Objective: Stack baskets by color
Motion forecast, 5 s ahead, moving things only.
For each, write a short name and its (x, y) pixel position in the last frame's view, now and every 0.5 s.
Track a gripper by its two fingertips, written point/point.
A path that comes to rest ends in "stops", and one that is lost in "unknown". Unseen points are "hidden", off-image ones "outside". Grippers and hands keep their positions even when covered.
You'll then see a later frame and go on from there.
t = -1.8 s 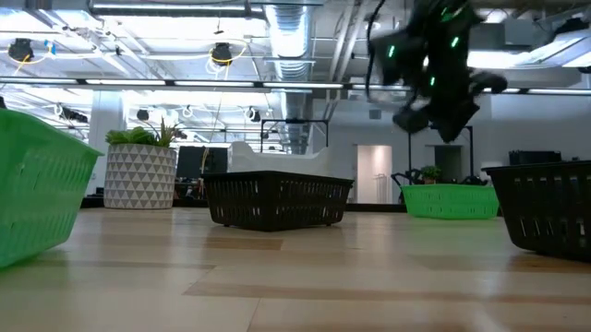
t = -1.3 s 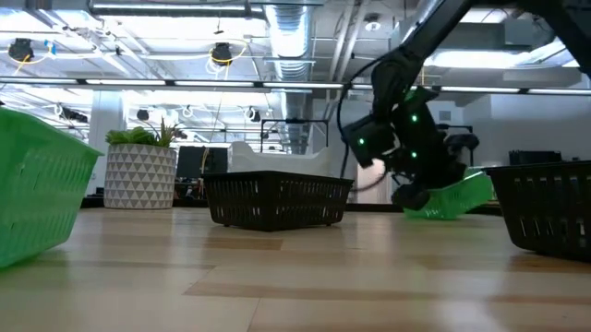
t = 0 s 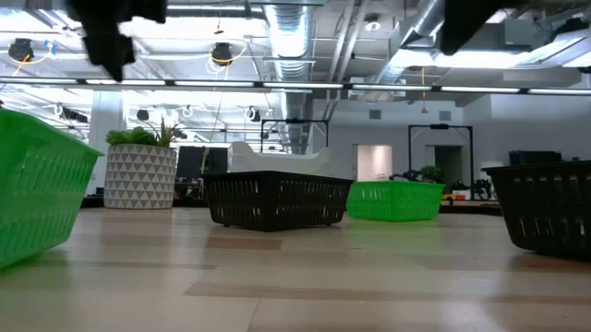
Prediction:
green plastic basket: (23, 187) (23, 187) (20, 186) (14, 184) (14, 183) (13, 179) (52, 145) (126, 107) (308, 65) (362, 87) (392, 125)
robot's left gripper: (121, 82)/(117, 68) (114, 85)/(103, 61) (22, 167)/outside (9, 172)/outside outside outside outside (114, 138)/(114, 138) (298, 77)/(298, 77) (350, 100)/(350, 100) (368, 141)/(368, 141)
robot's right gripper: (445, 57)/(449, 60) (489, 42)/(491, 46) (519, 59)/(521, 64) (526, 58)/(528, 62) (524, 54)/(526, 59) (529, 50)/(531, 56) (529, 49)/(530, 55) (545, 37)/(547, 44) (552, 22)/(555, 31) (532, 29)/(537, 37) (526, 21)/(531, 30)

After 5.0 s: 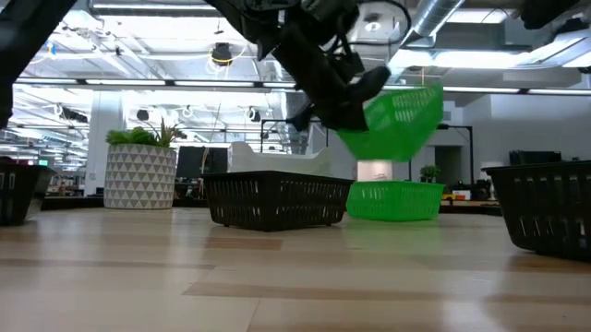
green plastic basket: (394, 200) (394, 200) (394, 200) (380, 201) stops
green plastic basket: (392, 125) (387, 138) (379, 151) (381, 157) (377, 169) (379, 189) (380, 196) stops
black plastic basket: (559, 209) (559, 209) (559, 209) (559, 209) (559, 209) (559, 209) (559, 209) (559, 209) (559, 209) (514, 206) (411, 200)
robot's left gripper: (368, 141)/(368, 141) (360, 152)/(360, 152) (354, 160)/(354, 160) (357, 171)/(357, 171) (349, 174)/(349, 174) (347, 176)/(355, 174) (341, 167)/(354, 163) (343, 143)/(354, 137) (333, 69)/(338, 59) outside outside
robot's right gripper: (526, 21)/(531, 30) (526, 20)/(532, 29) (527, 21)/(531, 30) (524, 25)/(529, 34) (523, 22)/(527, 31) (524, 23)/(528, 32) (576, 43)/(581, 50) outside outside outside (482, 221)/(491, 219)

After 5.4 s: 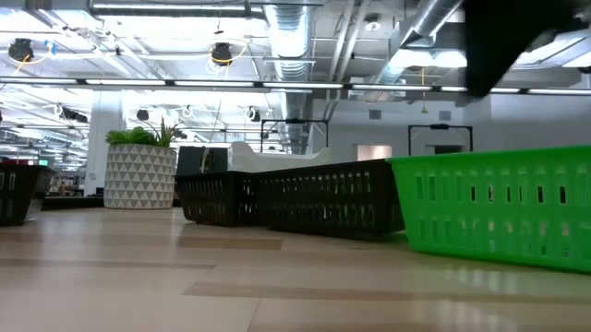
black plastic basket: (244, 198) (244, 198) (244, 198) (227, 198) (210, 198) (200, 197) stops
black plastic basket: (337, 198) (337, 198) (337, 198) (289, 144) (241, 89) (204, 61) (204, 94) (201, 133) (195, 144) (192, 146) (196, 157)
green plastic basket: (508, 207) (508, 207) (508, 207) (516, 207) (525, 207) (530, 207) stops
robot's left gripper: outside (282, 102)/(274, 99) (307, 170)/(288, 178) (294, 190)/(292, 191) (296, 80)/(296, 80) (221, 41)/(221, 41) (227, 62)/(227, 62) (229, 126)/(229, 126) (226, 132)/(226, 131) (220, 135)/(220, 135) (215, 135)/(227, 134)
robot's right gripper: (472, 96)/(478, 100) outside outside outside outside outside outside outside outside outside outside

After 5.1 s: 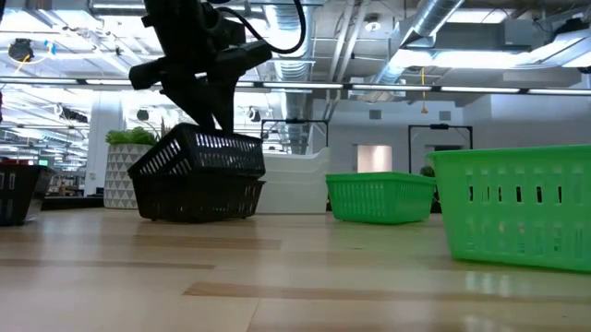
black plastic basket: (197, 159) (187, 192) stops
black plastic basket: (11, 194) (11, 194) (11, 194) (12, 193) (13, 193) (51, 164) (114, 117) (176, 70) (200, 104) (223, 138) (207, 141)
robot's left gripper: (215, 133)/(228, 133) (206, 101)/(219, 102) (183, 118)/(191, 120) outside outside outside outside (189, 60)/(189, 60) (238, 87)/(238, 87) (242, 136)/(242, 136) (225, 136)/(225, 136)

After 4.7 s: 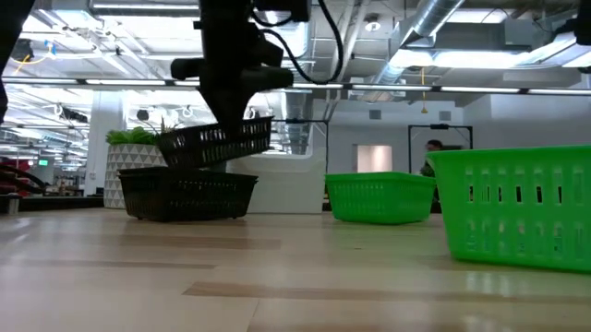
black plastic basket: (187, 197) (187, 197) (187, 197) (187, 197) (187, 197) (187, 197) (185, 197) (182, 197) (175, 197) stops
black plastic basket: (187, 192) (187, 192) (187, 192) (187, 192) (187, 192) (187, 192) (185, 192) (182, 192) (175, 192) stops
black plastic basket: (215, 142) (202, 140) (194, 140) (192, 141) (190, 142) (188, 144) (186, 148) (182, 159) (175, 183) stops
robot's left gripper: (232, 139)/(232, 139) (223, 135)/(223, 135) (216, 135)/(216, 135) (209, 133)/(209, 133) (207, 133)/(209, 134) (186, 127)/(196, 132) (202, 117)/(209, 120) (194, 164)/(195, 164) (255, 128)/(256, 128) (362, 97)/(370, 91) (392, 175)/(436, 151)

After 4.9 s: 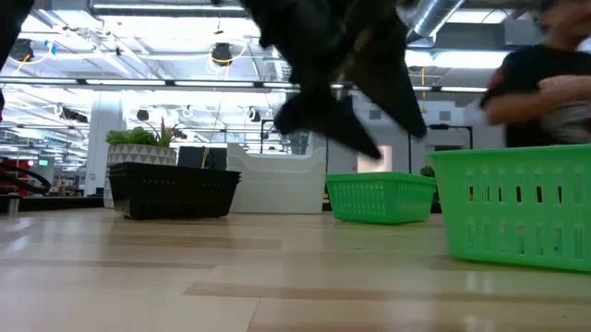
green plastic basket: (530, 207) (532, 207) (540, 207) (548, 207) (547, 207) (491, 205) (424, 204) (412, 203) (387, 183) (380, 125) (374, 77)
robot's left gripper: (383, 155)/(418, 134) (399, 175)/(442, 153) (393, 220)/(397, 219) (362, 114)/(362, 114) (374, 135)/(378, 135) (330, 144)/(344, 145) (337, 142)/(352, 142) (352, 168)/(375, 167) (329, 210)/(344, 211) (314, 103)/(314, 103) (351, 86)/(351, 86)
robot's right gripper: outside outside outside outside outside (551, 205)/(560, 206) (573, 198)/(581, 200) outside outside outside outside

